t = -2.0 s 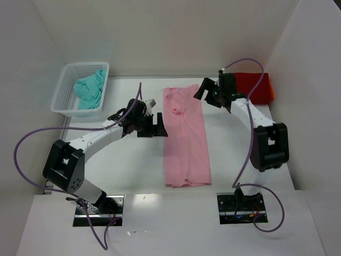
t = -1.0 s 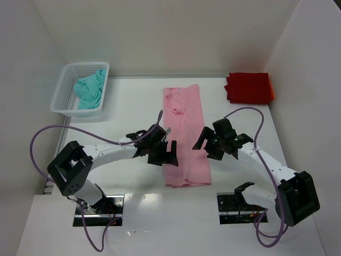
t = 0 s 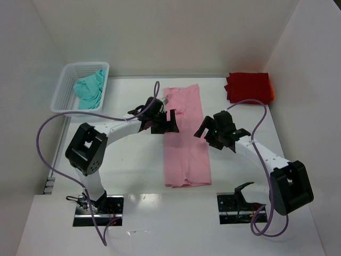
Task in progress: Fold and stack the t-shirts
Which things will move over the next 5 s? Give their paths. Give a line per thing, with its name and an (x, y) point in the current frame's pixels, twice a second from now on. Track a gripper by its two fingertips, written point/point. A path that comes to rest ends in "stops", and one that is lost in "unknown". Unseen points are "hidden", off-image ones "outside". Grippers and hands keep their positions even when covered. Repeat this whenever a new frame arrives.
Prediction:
pink t-shirt: (185, 137) (185, 137) (184, 137) (179, 138) (174, 139) stops
left gripper: (178, 132)/(164, 133) (183, 136)/(169, 136) (182, 135)/(167, 136) (177, 133)/(162, 136) (171, 134)/(157, 137) (166, 137)/(151, 140) (160, 149)/(143, 152) (159, 170)/(142, 174) (157, 183)/(140, 186) (156, 185)/(141, 188) (154, 184)/(145, 186)
right gripper: (194, 135)/(209, 145) (197, 132)/(211, 142) (197, 132)/(212, 142) (198, 132)/(212, 142) (197, 130)/(211, 140) (192, 133)/(207, 141) (184, 150)/(201, 157) (181, 172)/(197, 177) (184, 186)/(200, 191) (185, 186)/(195, 189) (187, 186)/(191, 188)

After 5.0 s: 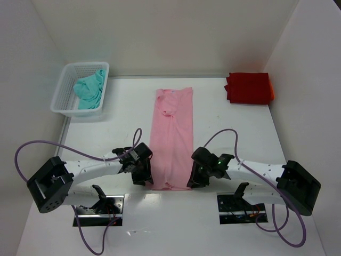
pink t-shirt: (172, 140) (172, 140) (173, 136) (172, 129) (173, 124) (173, 122) (173, 120) stops
left gripper: (153, 184)/(145, 186) (153, 181)/(149, 182) (156, 170)/(153, 169) (157, 152)/(154, 151) (158, 139)/(155, 138) (159, 130)/(156, 129) (159, 122)/(156, 121) (160, 119)/(155, 119) (159, 114)/(149, 114) (160, 114)/(146, 114) (164, 120)/(150, 120)
right gripper: (187, 186)/(191, 188) (186, 184)/(189, 185) (184, 172)/(187, 173) (186, 148)/(189, 149) (187, 133)/(190, 134) (187, 126)/(190, 127) (187, 120)/(190, 121) (187, 118)/(190, 119) (188, 110)/(193, 113) (182, 110)/(188, 113) (170, 122)/(173, 123)

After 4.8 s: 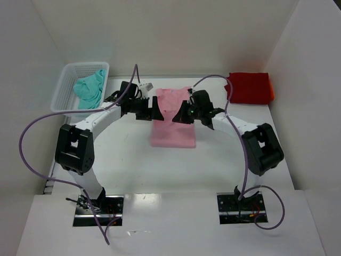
left gripper: (164, 121)/(150, 121) (164, 120)/(150, 120) (162, 119)/(149, 120) (163, 120)/(150, 120) (165, 122)/(158, 123) (166, 123)/(161, 124) (164, 120)/(160, 121) (163, 116)/(159, 118) (163, 110)/(158, 111) (160, 110)/(155, 111) (159, 109)/(150, 110)
right gripper: (172, 121)/(175, 122) (166, 123)/(169, 124) (170, 115)/(173, 117) (172, 108)/(175, 110) (181, 114)/(184, 116) (185, 121)/(188, 122) (185, 125)/(188, 126) (185, 126)/(188, 127) (185, 126)/(188, 127) (187, 125)/(190, 126) (189, 124)/(192, 125)

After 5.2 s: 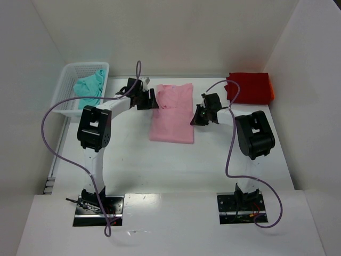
left gripper: (159, 108)/(149, 109) (160, 118)/(148, 119) (157, 132)/(145, 134) (157, 135)/(147, 138) (156, 139)/(149, 140) (155, 141)/(151, 141) (156, 143)/(152, 142) (157, 138)/(154, 137) (158, 120)/(155, 120) (154, 108)/(151, 109) (150, 104)/(147, 105)
right gripper: (190, 124)/(193, 125) (191, 118)/(201, 122) (190, 130)/(202, 135) (185, 136)/(196, 140) (187, 139)/(193, 142) (189, 140)/(192, 142) (192, 138)/(194, 139) (194, 131)/(196, 132) (192, 115)/(195, 116) (189, 97)/(192, 98) (181, 89)/(185, 91)

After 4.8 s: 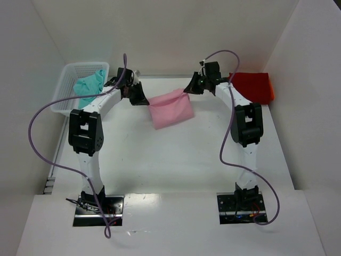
left gripper: (149, 105)/(147, 105) (151, 103)/(147, 105) (148, 91)/(139, 95) (159, 98)/(155, 99) (155, 102)/(152, 103) (149, 98)/(146, 99) (155, 96)/(152, 96) (165, 92)/(163, 93) (169, 93)/(166, 94) (164, 96)/(161, 96) (159, 96)/(157, 97)
right gripper: (183, 92)/(186, 93) (178, 85)/(184, 87) (179, 89)/(182, 90) (174, 93)/(177, 94) (174, 96)/(177, 97) (174, 89)/(177, 90) (179, 97)/(181, 98) (182, 102)/(185, 104) (181, 105)/(184, 106) (176, 113)/(178, 113) (177, 117)/(179, 118)

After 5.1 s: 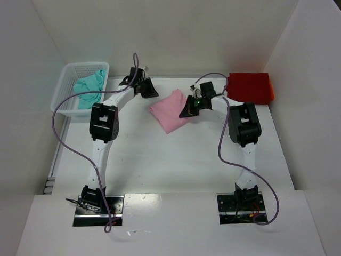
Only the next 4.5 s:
left gripper: (158, 96)/(156, 97) (160, 87)/(157, 88) (169, 113)/(166, 113) (163, 112)/(161, 113) (157, 108)/(154, 109) (152, 104)/(149, 105) (147, 101)/(145, 102) (146, 104)/(143, 105) (149, 102)/(141, 104) (149, 90)/(136, 94)
right gripper: (179, 117)/(182, 117) (177, 83)/(180, 84) (181, 100)/(184, 101) (186, 101)/(189, 102) (191, 101)/(193, 102) (183, 97)/(186, 98) (176, 94)/(179, 95) (177, 93)/(180, 94) (177, 80)/(182, 82) (178, 79)/(191, 82)

